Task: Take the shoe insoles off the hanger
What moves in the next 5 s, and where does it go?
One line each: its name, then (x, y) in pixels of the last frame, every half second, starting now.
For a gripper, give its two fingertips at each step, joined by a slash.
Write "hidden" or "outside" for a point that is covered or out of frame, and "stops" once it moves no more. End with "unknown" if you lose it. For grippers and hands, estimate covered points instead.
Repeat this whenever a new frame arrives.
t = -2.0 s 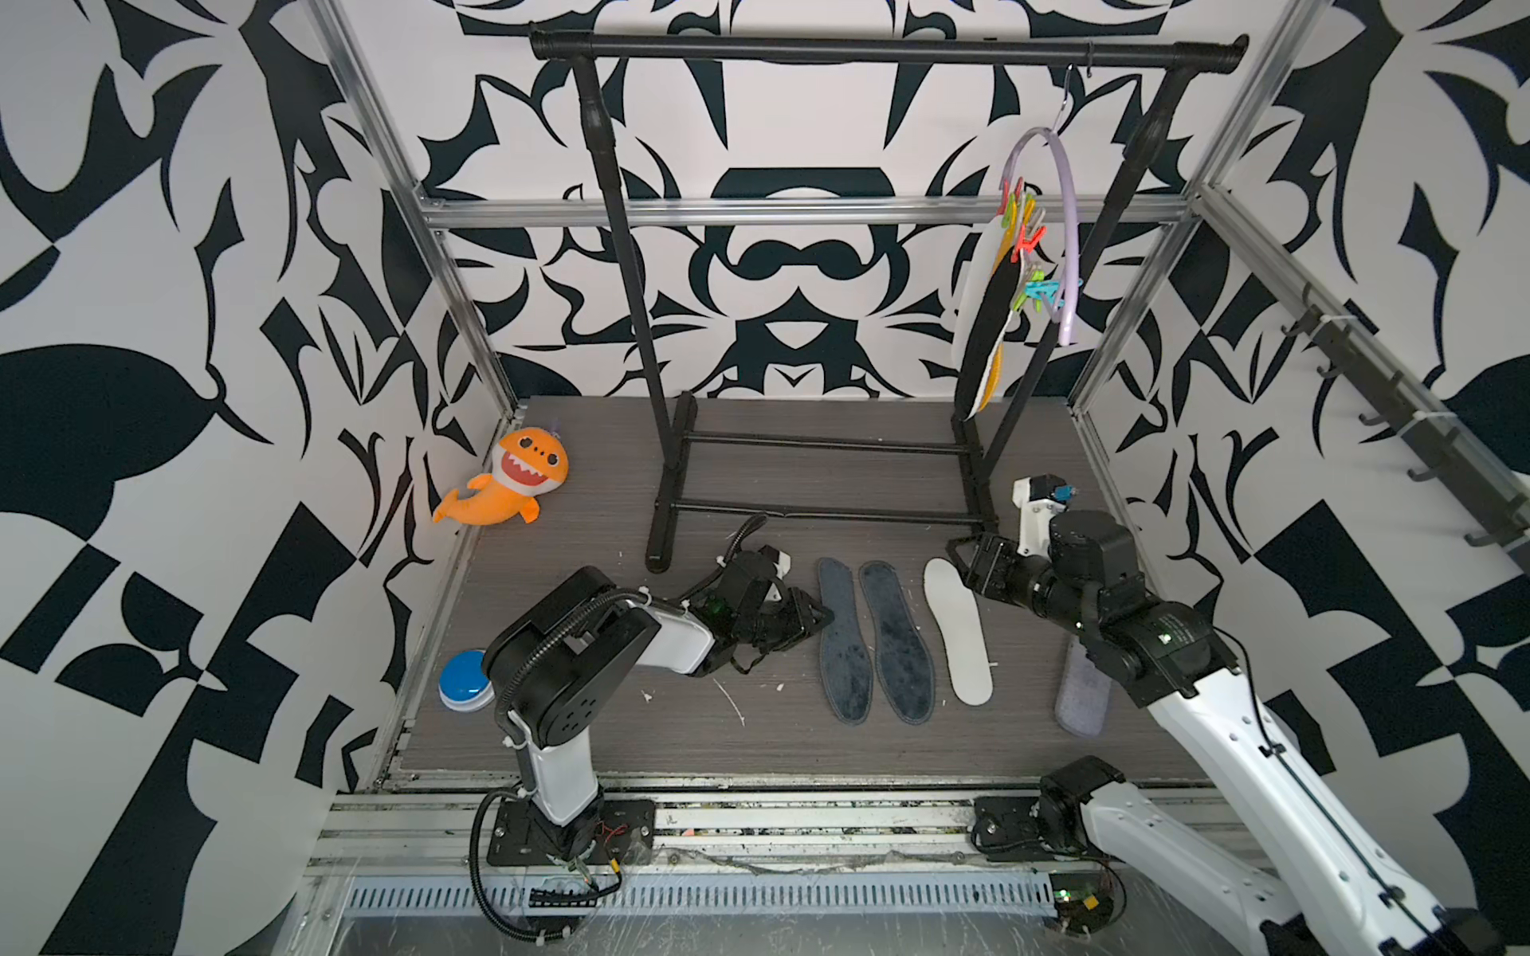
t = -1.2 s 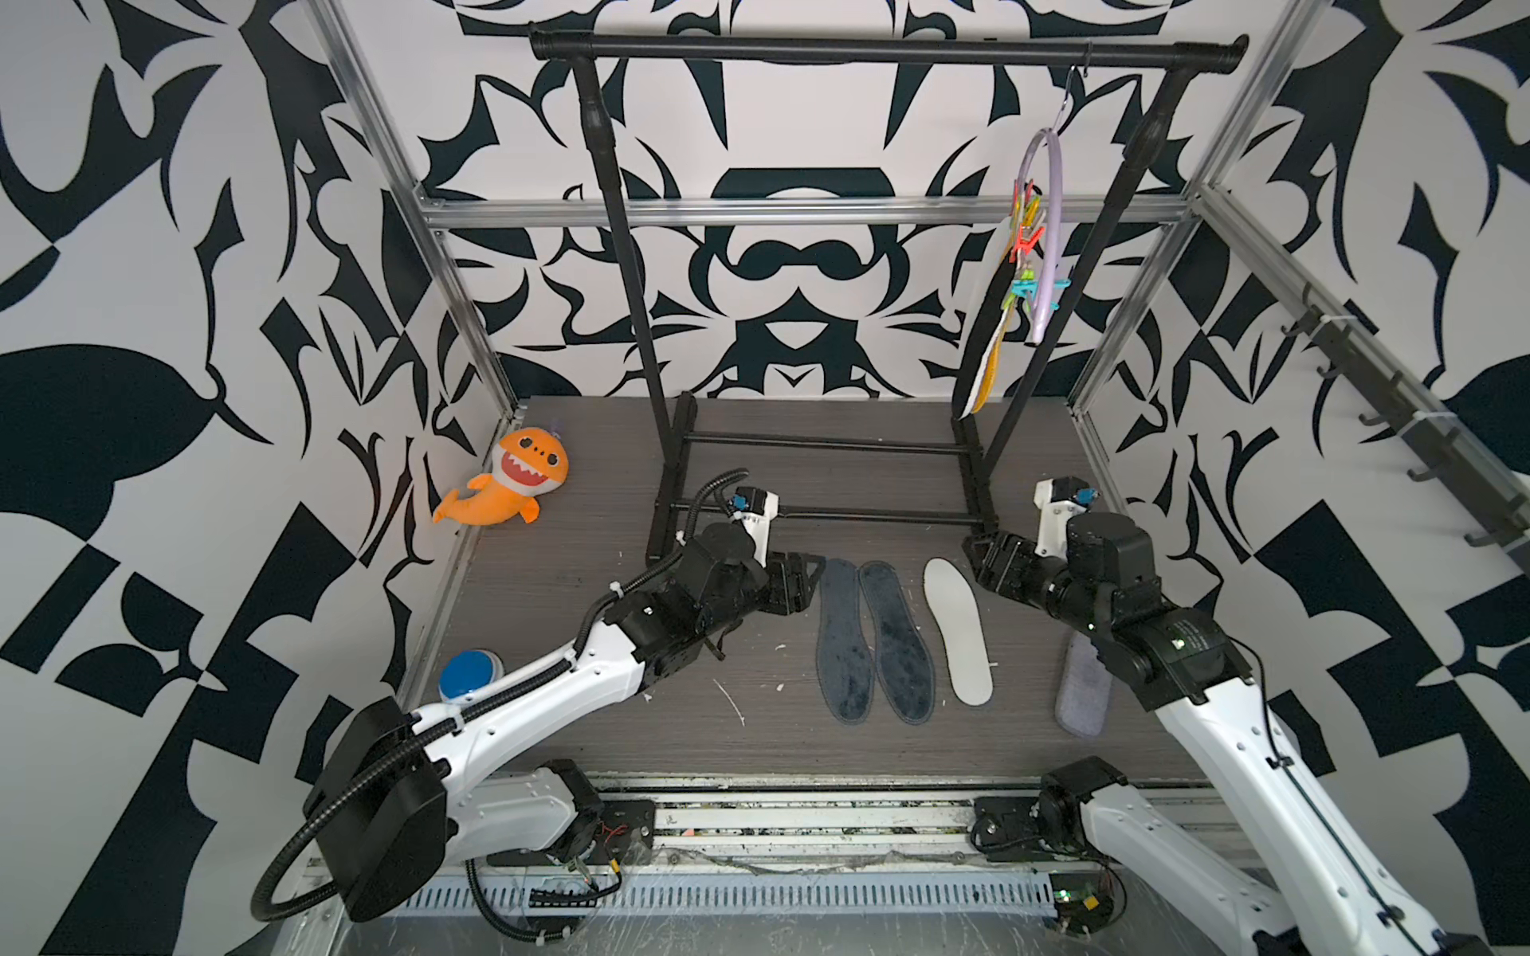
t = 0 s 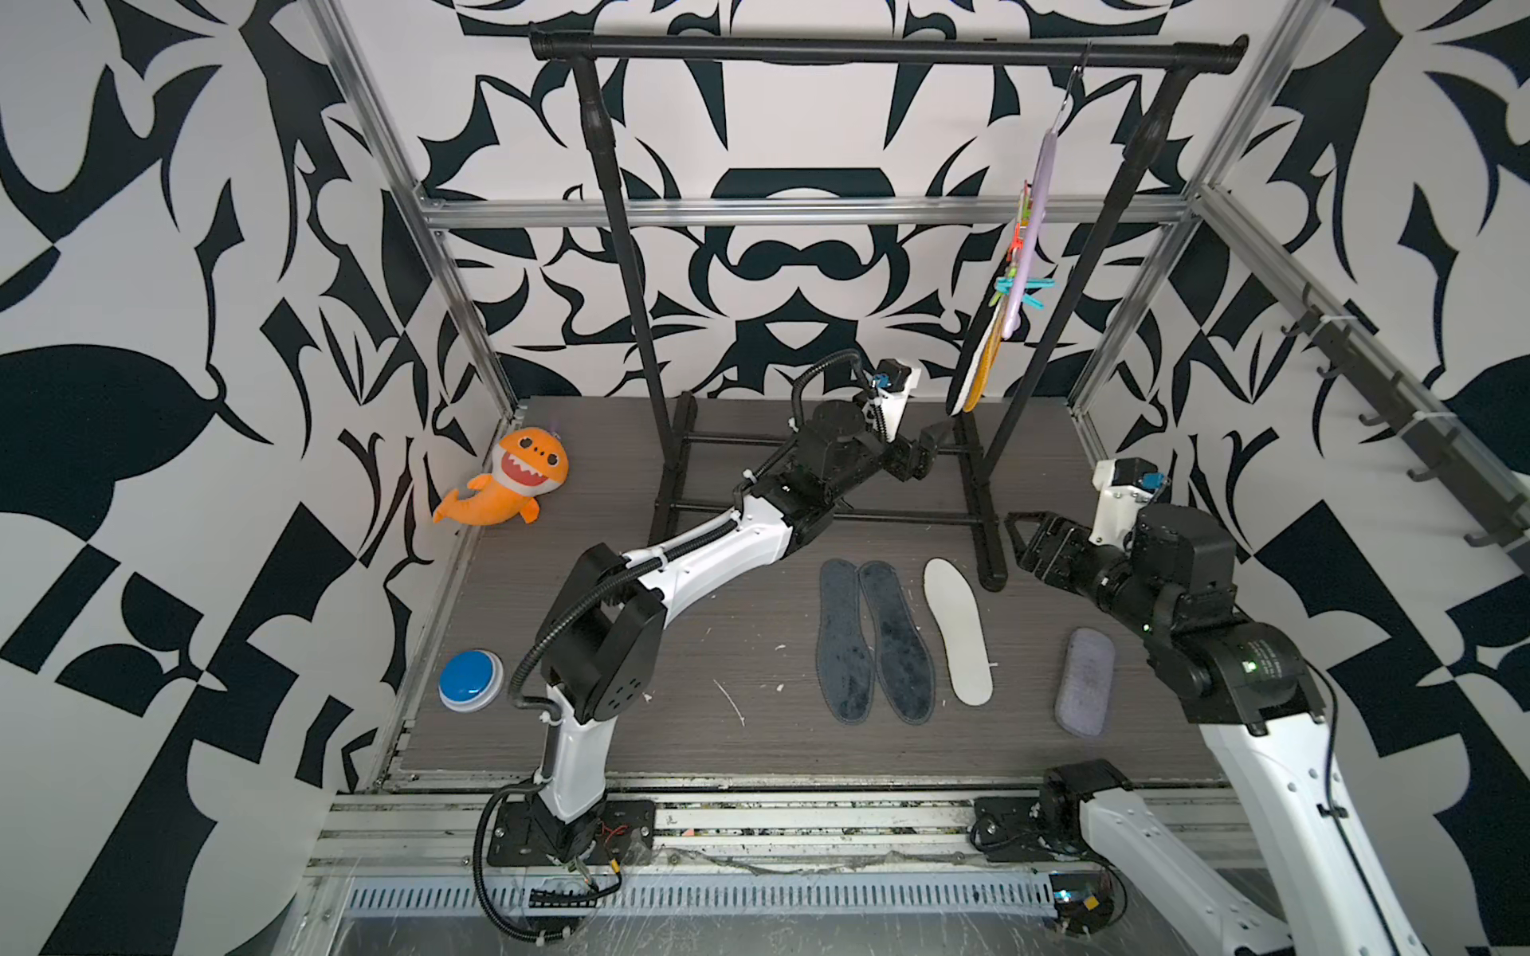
black and white insole: (978, 330) (975, 330) (971, 332) (963, 328) (950, 319) (945, 293) (947, 290) (937, 283) stops
left gripper: (949, 421)/(937, 442) (961, 404)/(949, 421) (961, 399)/(952, 406) (951, 391)/(943, 392) (937, 377)/(930, 376) (925, 354)/(918, 351) stops
right gripper: (1009, 514)/(1016, 552) (1004, 519)/(1016, 557) (1006, 521)/(1018, 559) (1004, 509)/(1018, 547) (1012, 450)/(1025, 487) (1050, 362)/(1058, 405) (1084, 295)/(1081, 345) (1103, 262)/(1081, 310) (1069, 252)/(1058, 296) (1062, 245)/(1055, 291) (1064, 240)/(1057, 287)

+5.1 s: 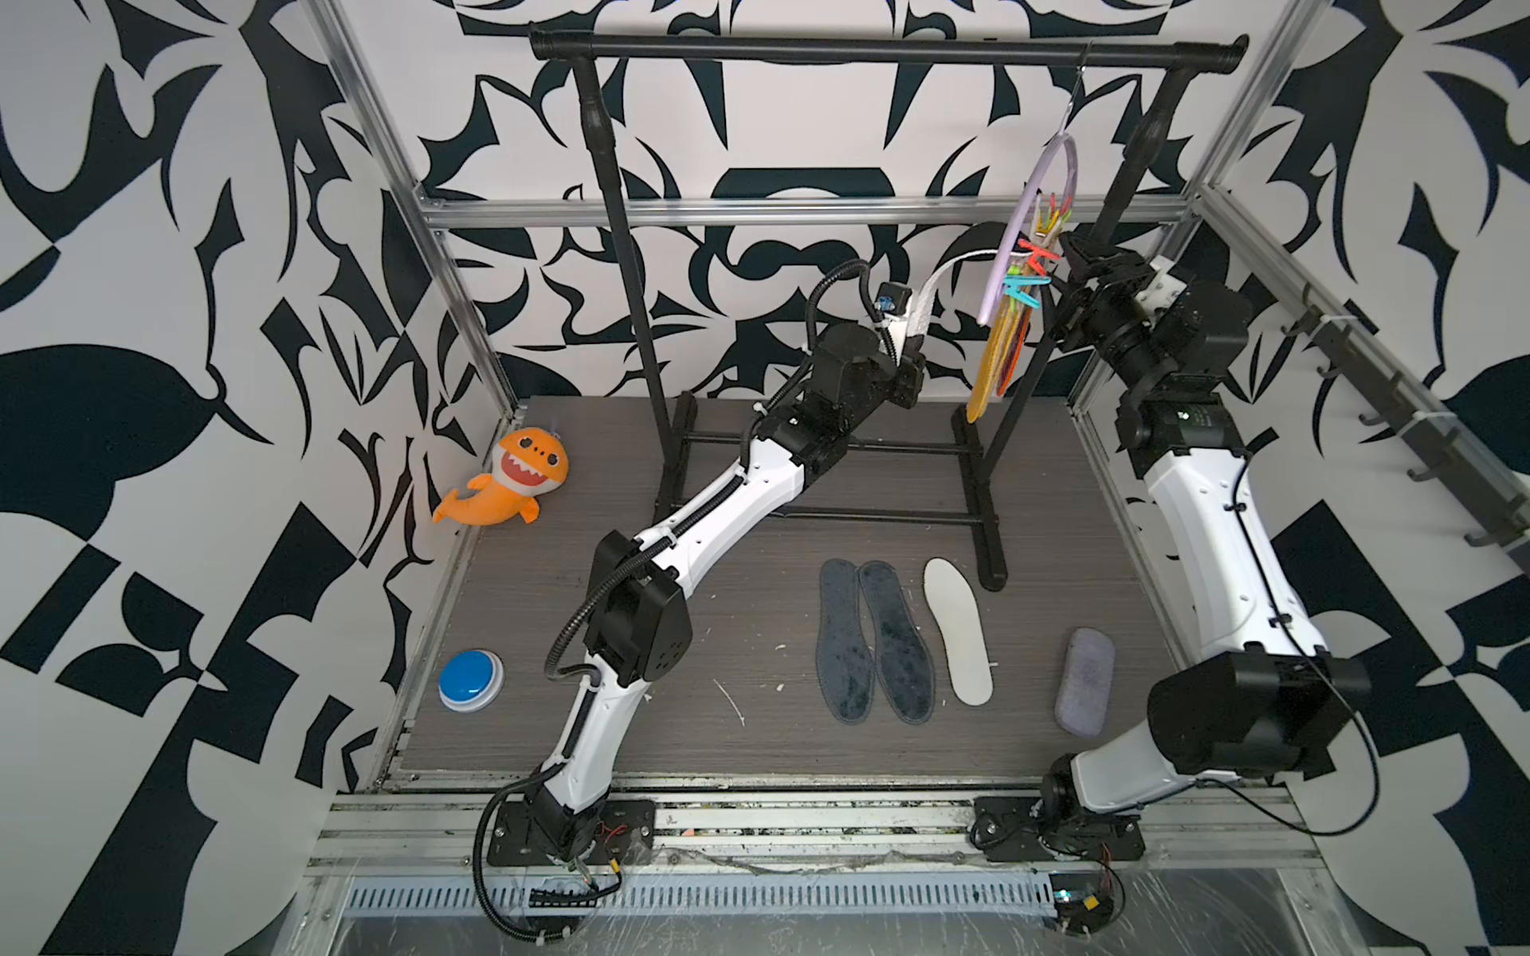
black and white insole: (940, 277) (942, 280) (942, 282) (940, 282) (937, 280) (932, 289) (929, 290) (927, 292) (925, 294) (919, 293) (901, 292)
yellow insole: (997, 327) (987, 325) (990, 323) (992, 327) (983, 320) (980, 323) (978, 323) (976, 323) stops
purple clip hanger: (1030, 217) (1028, 217) (1033, 222) (1030, 220) (1023, 217) (1013, 215) (1008, 213) stops
left gripper: (923, 344)/(916, 342) (923, 349)/(916, 347) (923, 351)/(916, 349) (923, 351)/(916, 349) (923, 354)/(916, 351) (920, 359)/(913, 357) (918, 363)/(911, 360) (917, 366)/(910, 364) (916, 368)/(909, 365) (907, 368)/(900, 365) (890, 367)/(883, 365)
right gripper: (1064, 239)/(1057, 287) (1045, 234)/(1042, 280) (1047, 234)/(1045, 280) (1047, 232)/(1045, 272) (1035, 237)/(1035, 272) (1032, 232)/(1027, 270) (1027, 233)/(1021, 270) (1023, 232)/(1017, 268) (1017, 234)/(1012, 264) stops

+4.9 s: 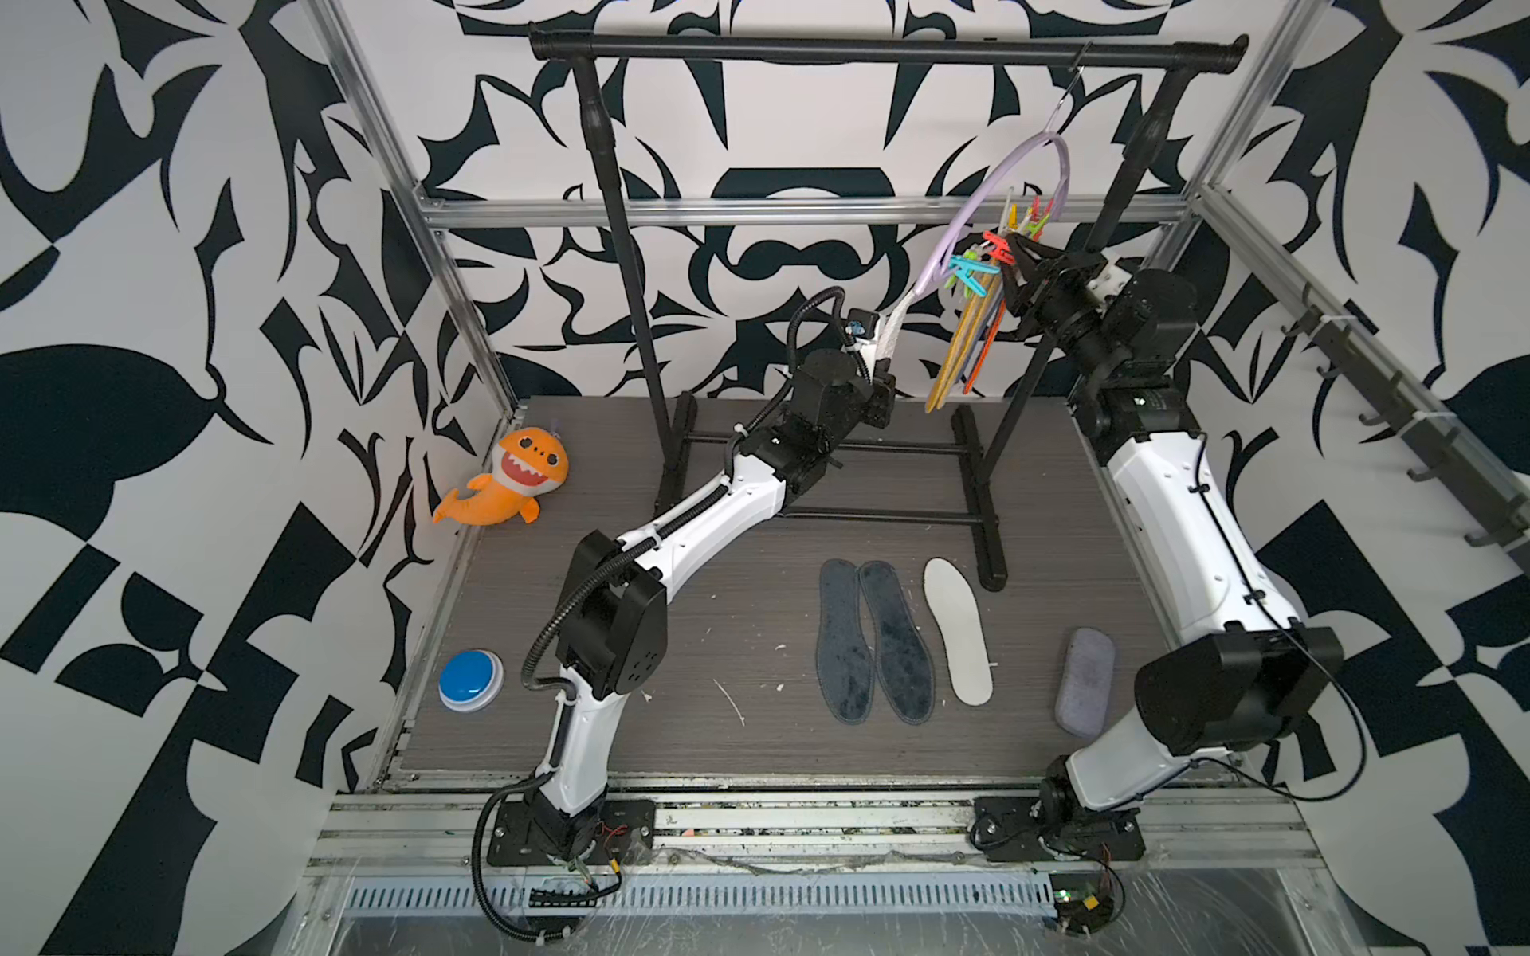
black and white insole: (906, 292) (882, 292) (861, 326) (839, 361) (815, 430) (796, 507) (770, 566) (765, 578) (773, 592) (778, 605) (782, 615)
yellow insole: (961, 325) (983, 311) (984, 315) (985, 319) (990, 325) (987, 320) (999, 325) stops
purple clip hanger: (997, 210) (1009, 201) (1013, 209) (1017, 217) (1035, 225) (1037, 225) (1054, 220) stops
left gripper: (894, 366)/(887, 363) (875, 373)/(868, 370) (854, 405)/(846, 402) (834, 436)/(825, 434) (806, 502)/(799, 500) (791, 566)/(784, 564) (779, 621)/(770, 619) (779, 633)/(770, 631) (789, 643)/(778, 643) (797, 648)/(782, 651) (804, 644)/(786, 654)
right gripper: (1009, 234)/(1004, 258) (1004, 234)/(1002, 261) (1044, 270)/(1042, 304) (1084, 306)/(1082, 347) (1071, 392)/(1081, 430) (947, 509)/(961, 538) (901, 583)/(918, 609) (909, 581)/(923, 609) stops

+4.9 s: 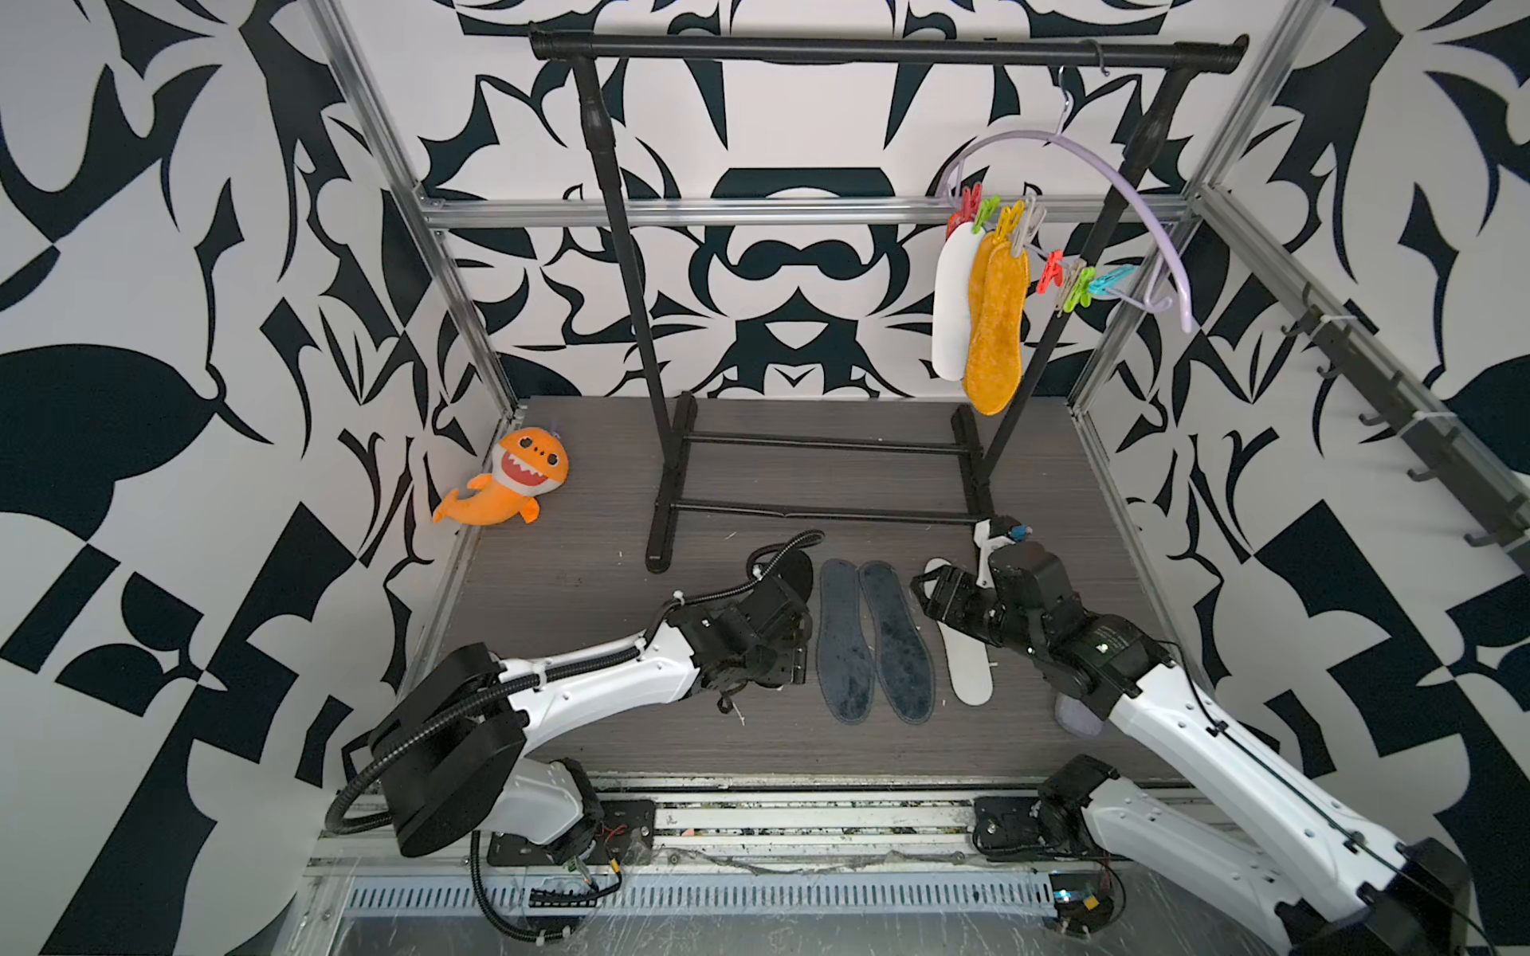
purple clip hanger: (1066, 215) (1054, 220) (1045, 222) (1037, 227) (1033, 226) (1027, 223) (1019, 219) (1012, 214) (1010, 210) stops
left gripper: (803, 650)/(784, 657) (808, 621)/(791, 643) (810, 576)/(796, 602) (822, 533)/(808, 562) (842, 500)/(827, 527) (871, 468)/(857, 493) (917, 436)/(900, 460) (949, 416)/(934, 438) (962, 409)/(949, 427) (962, 402)/(951, 412) (956, 394)/(947, 394)
right gripper: (911, 578)/(925, 607) (927, 576)/(940, 605) (937, 576)/(949, 607) (937, 578)/(949, 609) (948, 569)/(961, 602) (968, 548)/(982, 582) (1002, 508)/(1017, 542) (1023, 494)/(1036, 528) stops

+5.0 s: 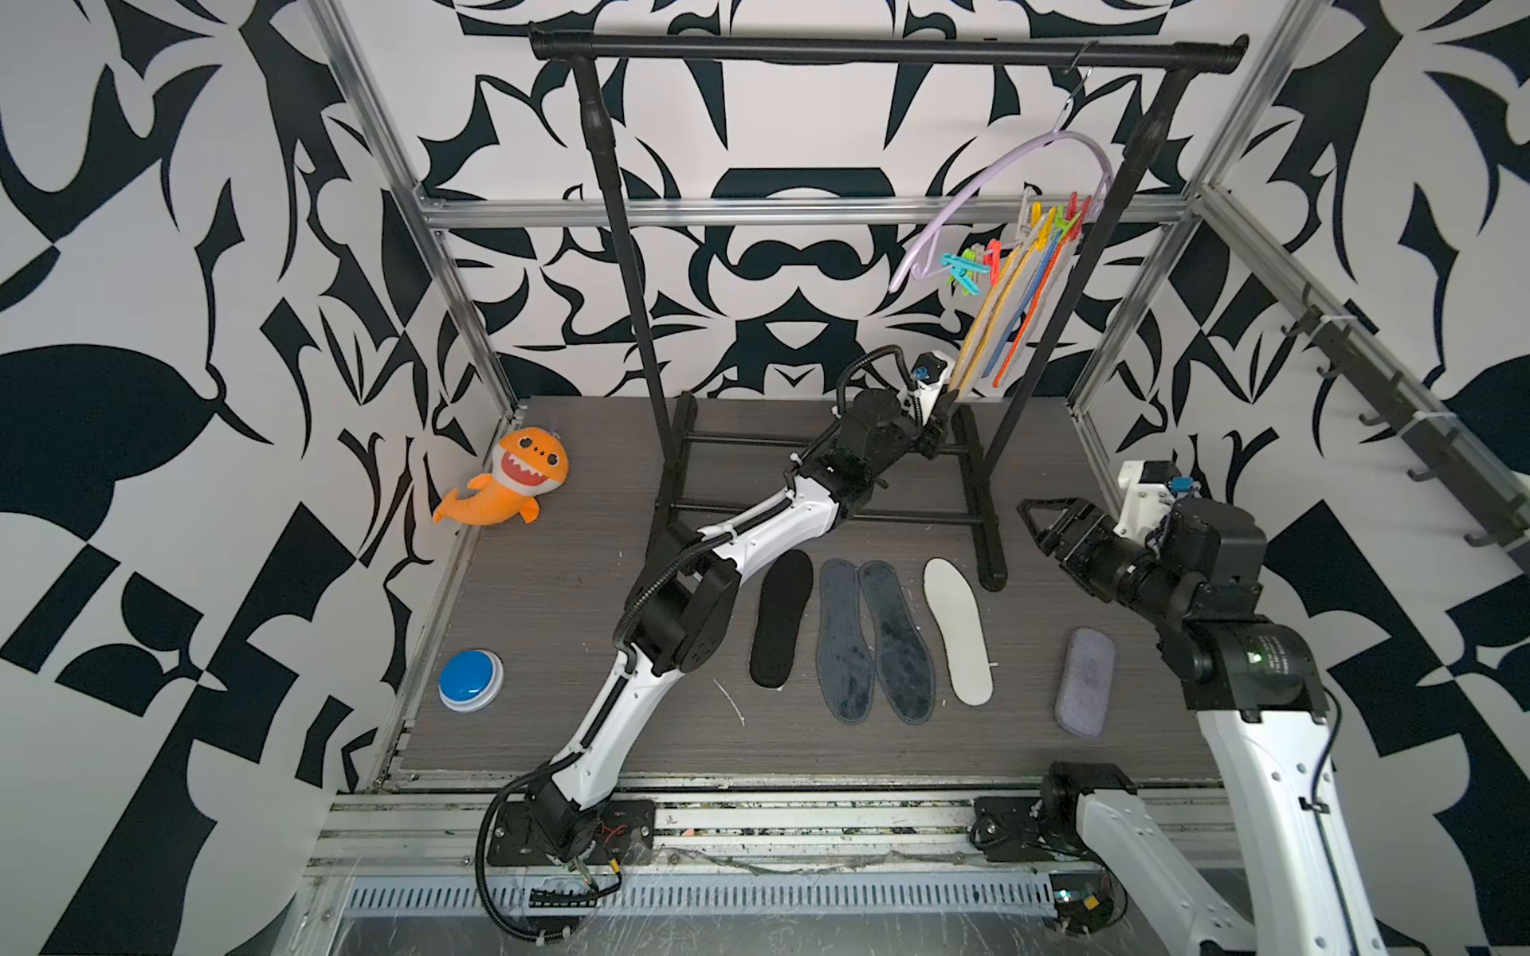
yellow insole: (978, 315) (975, 311) (952, 301) (947, 296) (942, 284) (943, 275) (944, 266) (944, 259) stops
purple clip hanger: (1006, 203) (1004, 201) (1004, 203) (1011, 208) (1014, 213) (1022, 217) (1029, 221) stops
left gripper: (956, 394)/(947, 394) (947, 390)/(940, 390) (930, 382)/(920, 380) (925, 378)/(918, 375) (923, 368)/(916, 366) (923, 360)/(916, 358) (923, 351)/(916, 349) (922, 343)/(915, 340) (919, 346)/(912, 344) stops
right gripper: (1021, 502)/(1037, 538) (1021, 502)/(1037, 538) (1030, 449)/(1047, 485) (1052, 375)/(1066, 413) (1083, 287)/(1078, 337) (1086, 258)/(1077, 309) (1089, 232)/(1076, 284) (1086, 228)/(1070, 279) (1068, 234)/(1054, 273) (1063, 232)/(1052, 264) (1057, 232)/(1050, 258)

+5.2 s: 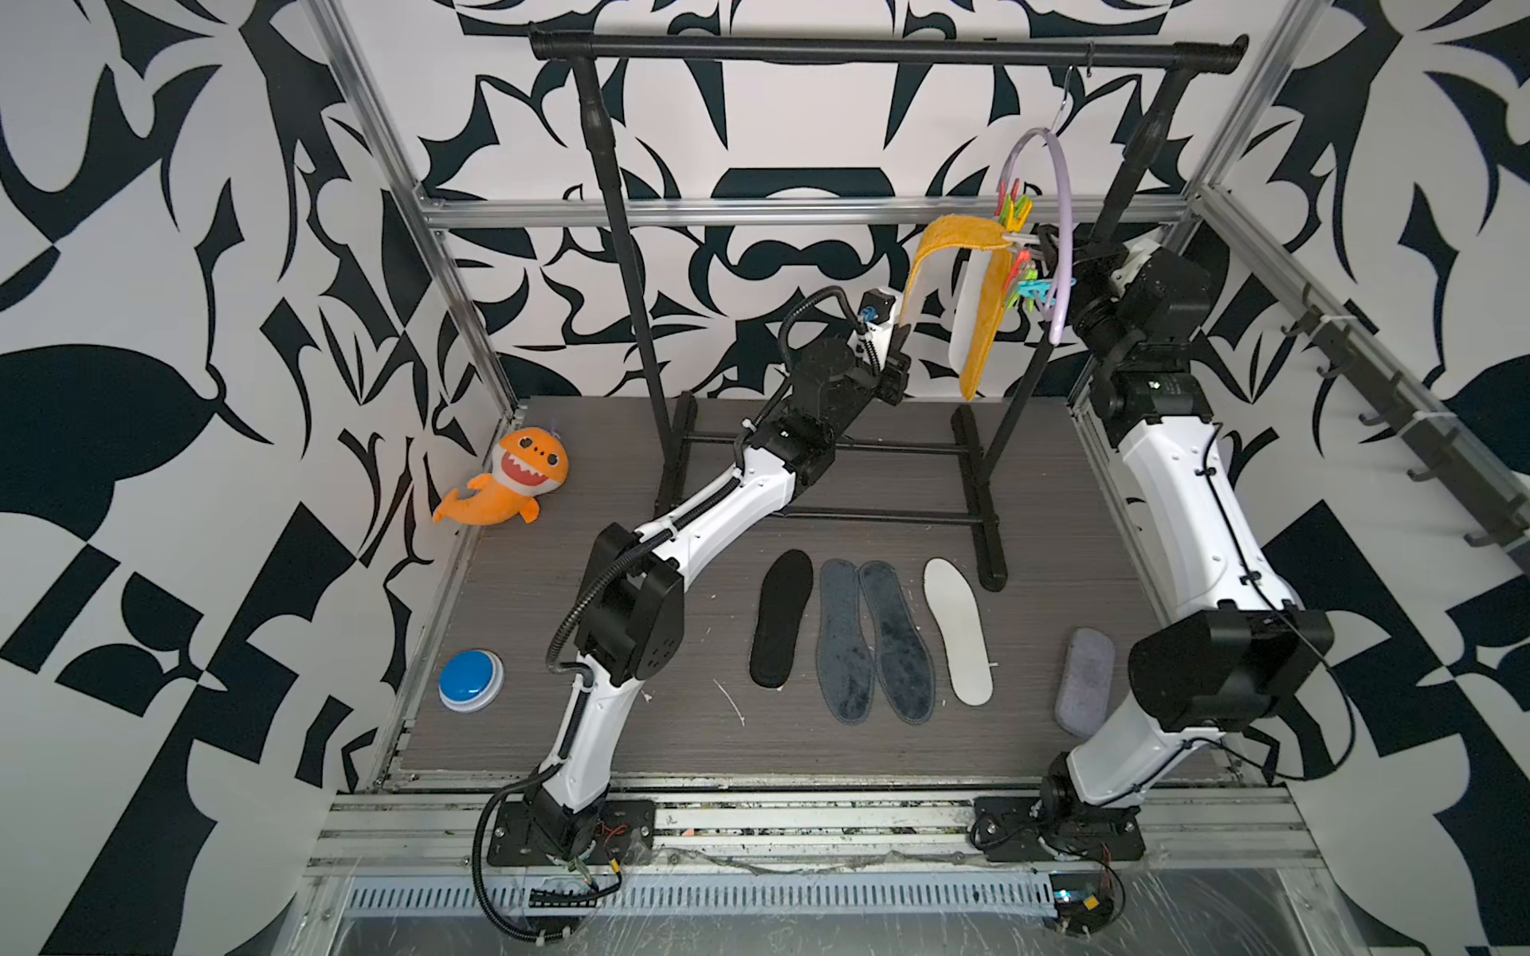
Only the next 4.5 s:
yellow insole: (937, 253) (920, 275) (889, 301) (877, 301) (861, 320) (836, 350) (812, 386) (783, 424) (738, 472) (712, 509)
purple clip hanger: (1035, 227) (1028, 225) (1014, 217) (1026, 217) (1002, 208) (999, 203) (1004, 205) (1002, 207) (1014, 216) (1016, 217)
left gripper: (909, 342)/(901, 339) (894, 358)/(887, 356) (865, 390)/(858, 387) (856, 394)/(849, 392) (841, 413)/(832, 411) (818, 442)/(808, 440) (793, 474)/(785, 472) (766, 503)/(758, 500) (727, 538)/(718, 535) (708, 569)/(698, 566)
right gripper: (1054, 232)/(1049, 256) (1047, 234)/(1042, 258) (1028, 227)/(1023, 249) (1028, 222)/(1023, 251) (1095, 249)/(1088, 296) (1085, 324)/(1086, 369) (1032, 402)/(1045, 439) (959, 471)/(975, 501) (883, 525)/(902, 553) (884, 533)/(904, 559)

